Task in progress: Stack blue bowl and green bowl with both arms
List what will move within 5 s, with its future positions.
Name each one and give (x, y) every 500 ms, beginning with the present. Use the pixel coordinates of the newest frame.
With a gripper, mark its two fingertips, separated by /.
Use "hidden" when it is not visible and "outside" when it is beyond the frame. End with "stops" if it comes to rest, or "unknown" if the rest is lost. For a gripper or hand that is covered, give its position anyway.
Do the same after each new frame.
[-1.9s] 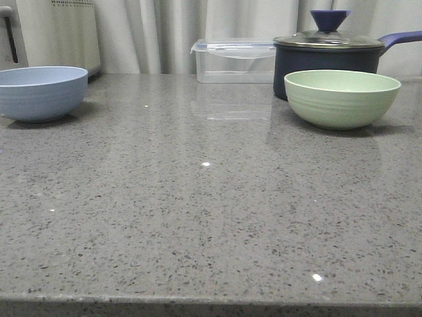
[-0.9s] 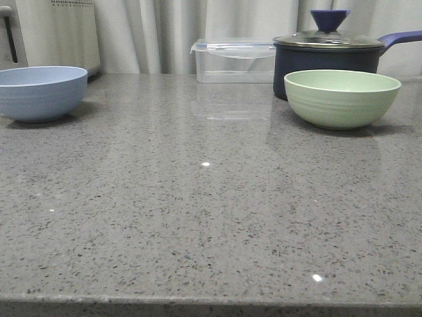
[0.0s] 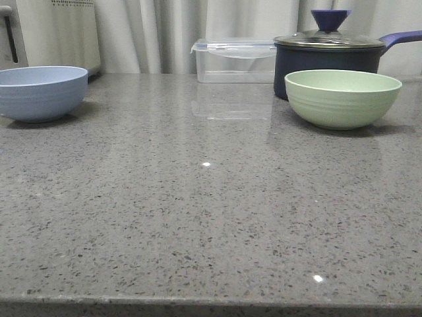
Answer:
green bowl: (343, 99) (343, 99) (343, 99) (343, 99) (343, 99) (343, 99) (342, 99) (342, 100) (311, 83) (223, 72) (175, 88)
robot's right gripper: outside outside outside outside outside (388, 59)/(421, 63) (381, 74)/(412, 78) (395, 75)/(397, 76) (386, 48)/(387, 48) (265, 37)/(267, 37) (224, 60)/(225, 60)

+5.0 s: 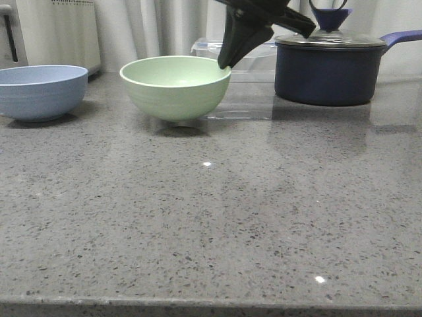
green bowl: (175, 88) (168, 98) stops
blue bowl: (36, 93) (36, 93) (36, 93) (36, 93) (36, 93) (36, 93) (36, 93) (36, 93) (36, 95) (48, 50) (107, 18)
robot's left gripper: outside outside outside outside outside outside outside outside/(7, 48) outside (8, 15)/(11, 15) outside
robot's right gripper: (224, 60)/(225, 60) (217, 59)/(227, 63) (234, 40)/(240, 42) (236, 89)/(236, 89) (210, 108)/(210, 108) stops

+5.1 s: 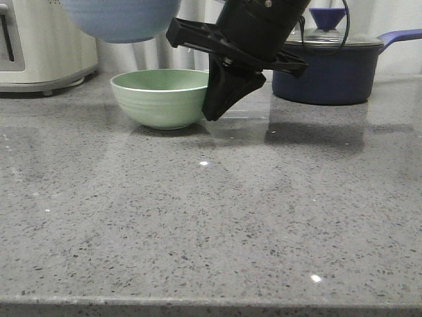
blue bowl: (121, 13) (137, 33) (149, 43) (156, 48) (162, 75) stops
robot's left gripper: outside (109, 3)/(111, 3) (126, 0)/outside outside outside outside outside outside outside outside outside
robot's right gripper: (210, 109)/(210, 109) (210, 109)/(210, 109) (210, 109)/(210, 109) (210, 109)/(210, 109) (210, 110)/(210, 110) (225, 111)/(225, 111) (275, 55)/(275, 55) (340, 20)/(340, 20) outside outside outside

